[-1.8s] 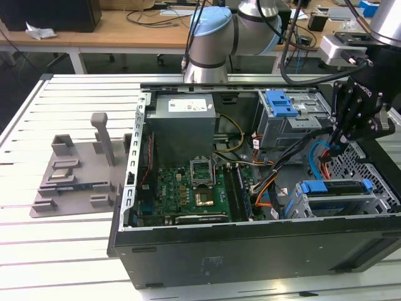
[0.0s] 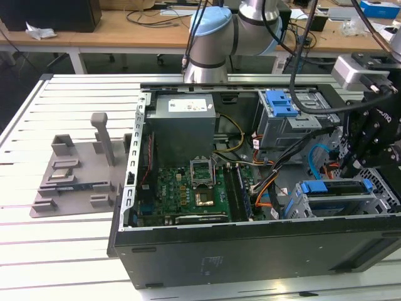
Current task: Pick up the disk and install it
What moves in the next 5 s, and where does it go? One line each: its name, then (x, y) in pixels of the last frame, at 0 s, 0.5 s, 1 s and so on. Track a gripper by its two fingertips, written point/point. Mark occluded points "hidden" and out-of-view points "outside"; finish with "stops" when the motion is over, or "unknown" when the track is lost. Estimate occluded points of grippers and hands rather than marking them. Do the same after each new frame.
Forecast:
power cable with black plug: (334, 171) (338, 172) (339, 173) stops
gripper: (345, 169)/(347, 172) (348, 175)/(350, 178) (347, 176)/(349, 179) (346, 177)/(347, 181) (345, 177)/(347, 181) (346, 173)/(350, 180) (351, 167)/(355, 173) (358, 164)/(358, 164) (364, 156)/(364, 156) stops

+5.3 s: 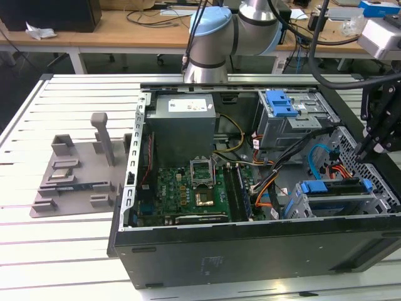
gripper: (364, 155)/(364, 156) (360, 150)/(368, 162) (359, 149)/(369, 162) (355, 146)/(364, 159) (351, 145)/(361, 158) (347, 144)/(356, 157) (343, 143)/(352, 157) (339, 143)/(347, 156) (335, 141)/(343, 154) (332, 138)/(340, 151) (332, 138)/(340, 150)

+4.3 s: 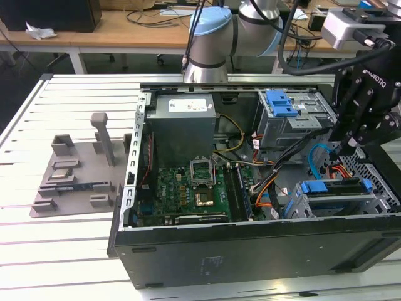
blue SATA cable: (317, 157) (317, 157) (317, 157) (317, 157) (317, 157) (317, 157) (317, 158) (317, 160) (318, 163) (320, 165) (322, 166)
gripper: (334, 140)/(342, 153) (331, 138)/(339, 150) (332, 140)/(340, 152) (331, 143)/(340, 155) (330, 146)/(338, 158) (330, 148)/(337, 158) (333, 151)/(335, 154) (334, 156)/(336, 159) (335, 165)/(337, 168) (336, 172)/(338, 175) (337, 176)/(339, 179)

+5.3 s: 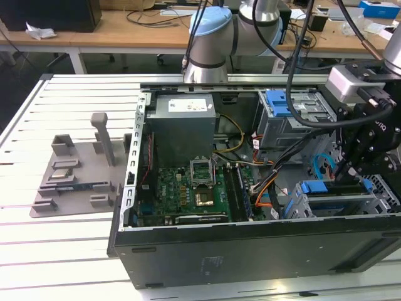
gripper: (339, 176)/(341, 179) (341, 176)/(343, 179) (339, 177)/(341, 180) (338, 178)/(340, 181) (337, 176)/(341, 183) (341, 167)/(348, 177) (344, 167)/(348, 172) (343, 173)/(343, 173) (340, 177)/(340, 177) (340, 178)/(340, 178) (343, 172)/(343, 173)

